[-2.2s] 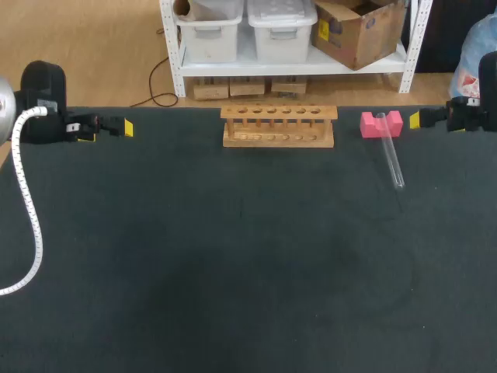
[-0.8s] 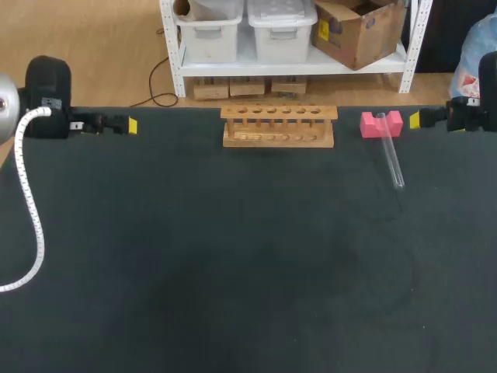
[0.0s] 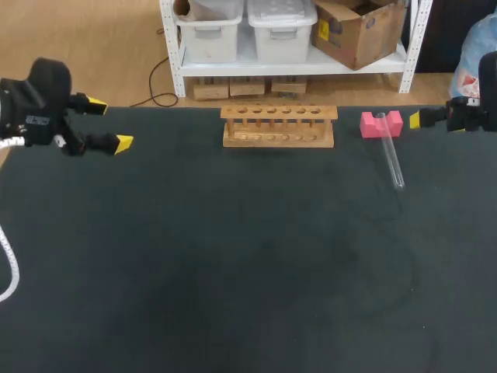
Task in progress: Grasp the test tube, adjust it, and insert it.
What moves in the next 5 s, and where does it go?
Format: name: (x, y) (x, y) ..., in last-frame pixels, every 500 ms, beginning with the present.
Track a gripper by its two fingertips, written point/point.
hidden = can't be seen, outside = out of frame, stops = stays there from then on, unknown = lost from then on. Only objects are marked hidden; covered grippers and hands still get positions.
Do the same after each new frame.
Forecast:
robot's left gripper: (104, 110)/(127, 141) (115, 107)/(126, 145) (127, 105)/(136, 139) (132, 98)/(140, 129) (138, 92)/(144, 121) stops
robot's right gripper: (414, 123)/(449, 126) (414, 123)/(449, 126) (414, 123)/(449, 126) (414, 123)/(449, 126) (414, 123)/(449, 126) (414, 123)/(449, 126) (414, 123)/(449, 126) (411, 122)/(446, 118) (393, 129)/(430, 115) (389, 140)/(428, 122) (376, 135)/(420, 124)

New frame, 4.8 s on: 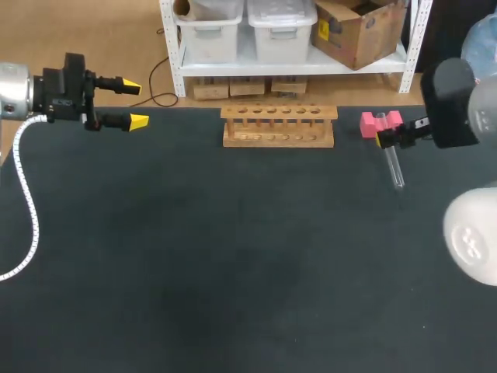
robot's right gripper: (382, 138)/(424, 124) (368, 131)/(413, 123) (368, 131)/(414, 124) (370, 133)/(416, 130) (371, 134)/(416, 130) (373, 139)/(417, 137) (370, 141)/(413, 137) (369, 144)/(411, 139) (369, 148)/(409, 143) (375, 150)/(405, 146) (381, 151)/(397, 149)

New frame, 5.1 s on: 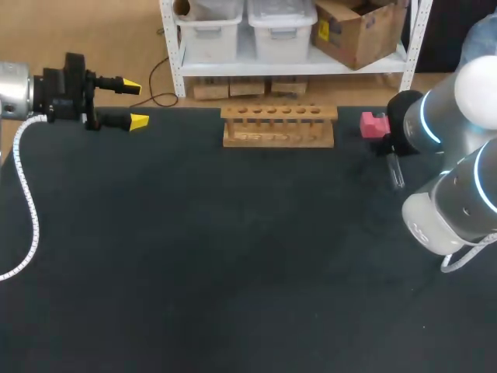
clear glass test tube: (390, 151) (390, 151) (390, 151) (391, 151) (380, 146) (368, 139) (355, 133) (332, 130) (307, 129) (291, 124) (285, 118)
robot's right gripper: (382, 152)/(397, 149) (383, 152)/(396, 150) (387, 152)/(395, 151) (388, 154)/(397, 153) (390, 146)/(399, 145) (383, 138)/(394, 139) (355, 133)/(366, 134) (324, 136)/(335, 137) (303, 133)/(314, 134) (283, 134)/(294, 133) (283, 129)/(293, 128)

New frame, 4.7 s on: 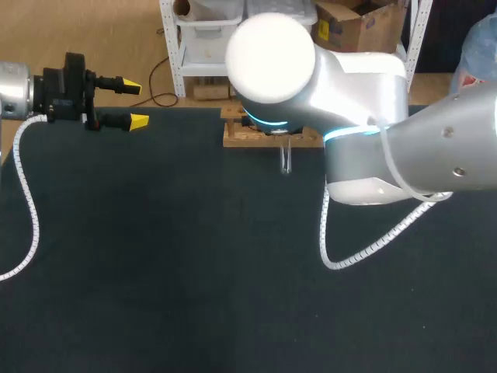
clear glass test tube: (285, 122) (285, 116) (284, 117) (286, 120) (284, 109) (290, 94) (296, 84) (301, 73) (304, 63) stops
robot's right gripper: (282, 130)/(292, 129) (283, 130)/(293, 129) (283, 132)/(292, 131) (284, 135)/(294, 134) (283, 129)/(292, 128) (283, 104)/(293, 104) (298, 92)/(308, 92) (296, 65)/(307, 66) (300, 52)/(311, 52) (298, 55)/(309, 55) (300, 57)/(310, 58)

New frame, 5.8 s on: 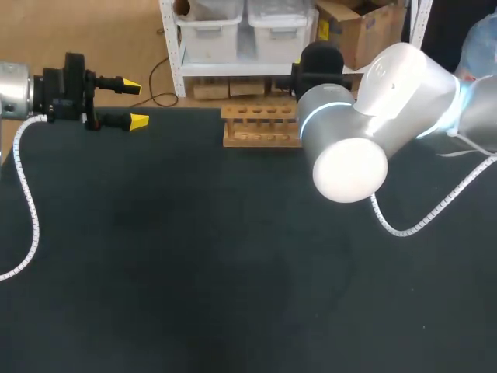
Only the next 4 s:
clear glass test tube: (306, 68) (304, 73) (303, 78) (303, 85) (302, 91) stops
robot's right gripper: (302, 62)/(312, 62) (303, 64)/(313, 64) (302, 71)/(311, 71) (301, 79)/(311, 80) (299, 89)/(309, 90) (297, 93)/(307, 94) (294, 94)/(309, 95) (290, 92)/(311, 94) (280, 101)/(322, 100)

